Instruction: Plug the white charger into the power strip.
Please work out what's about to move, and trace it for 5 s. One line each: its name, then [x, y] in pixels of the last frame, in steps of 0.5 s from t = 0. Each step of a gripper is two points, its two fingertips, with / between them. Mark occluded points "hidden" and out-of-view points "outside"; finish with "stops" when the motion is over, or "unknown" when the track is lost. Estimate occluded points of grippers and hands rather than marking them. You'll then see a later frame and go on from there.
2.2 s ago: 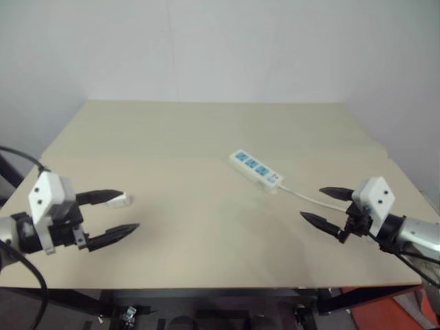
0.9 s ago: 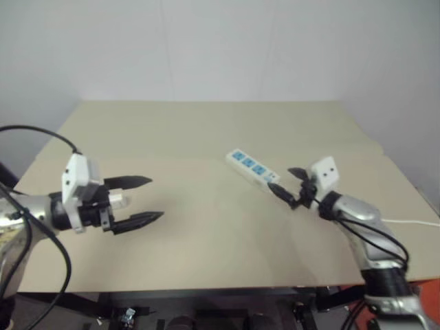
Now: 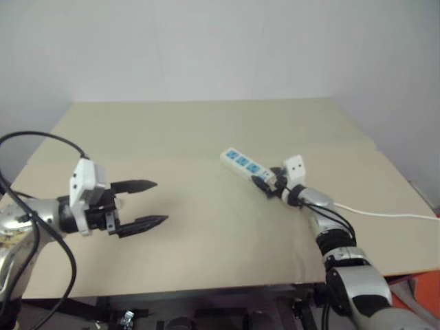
white power strip with blue sockets: [248, 168] [243, 167] [236, 169] [232, 170] [224, 189] [216, 214] [209, 229] stops
white charger: [109, 204] hidden hidden hidden hidden hidden [100, 205] [100, 205] [101, 205] [103, 204] [106, 204]
left gripper: [158, 184]/[169, 217] [158, 186]/[169, 219] [158, 189]/[168, 221] [157, 189]/[167, 221] [152, 185]/[157, 218] [146, 180]/[145, 214] [131, 182]/[125, 212] [104, 192]/[94, 216] [104, 198]/[98, 219] [110, 200]/[109, 221] [111, 201]/[115, 216]
right gripper: [269, 168]/[251, 177] [265, 172]/[245, 180] [259, 174]/[239, 183] [253, 175]/[234, 184] [247, 189]/[234, 204] [241, 206]/[233, 229] [236, 217]/[231, 245] [232, 218]/[227, 246] stops

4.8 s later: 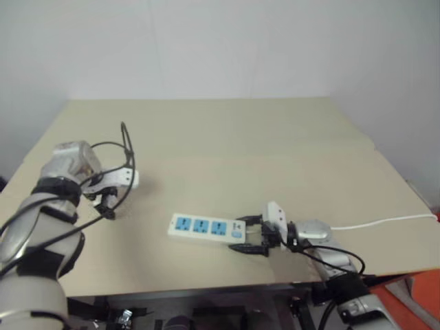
white power strip with blue sockets: [207, 229] [207, 229] [205, 228] [200, 232] [200, 233] [199, 233] stops
white charger: [106, 204] [107, 204] [148, 160] [199, 188] [207, 207] [212, 222] [214, 229] [213, 229] [209, 232] stops
left gripper: [112, 200]/[113, 219] [110, 201]/[116, 212] [152, 153]/[156, 167] [207, 176]/[211, 190] [214, 195]/[218, 209] [219, 211]/[223, 226] [221, 219]/[225, 233] [220, 219]/[223, 233] [215, 222]/[219, 237] [214, 223]/[217, 238] [204, 219]/[206, 247]
right gripper: [234, 219]/[228, 246] [235, 219]/[228, 246] [233, 219]/[226, 245] [228, 220]/[223, 247] [227, 220]/[222, 248] stops

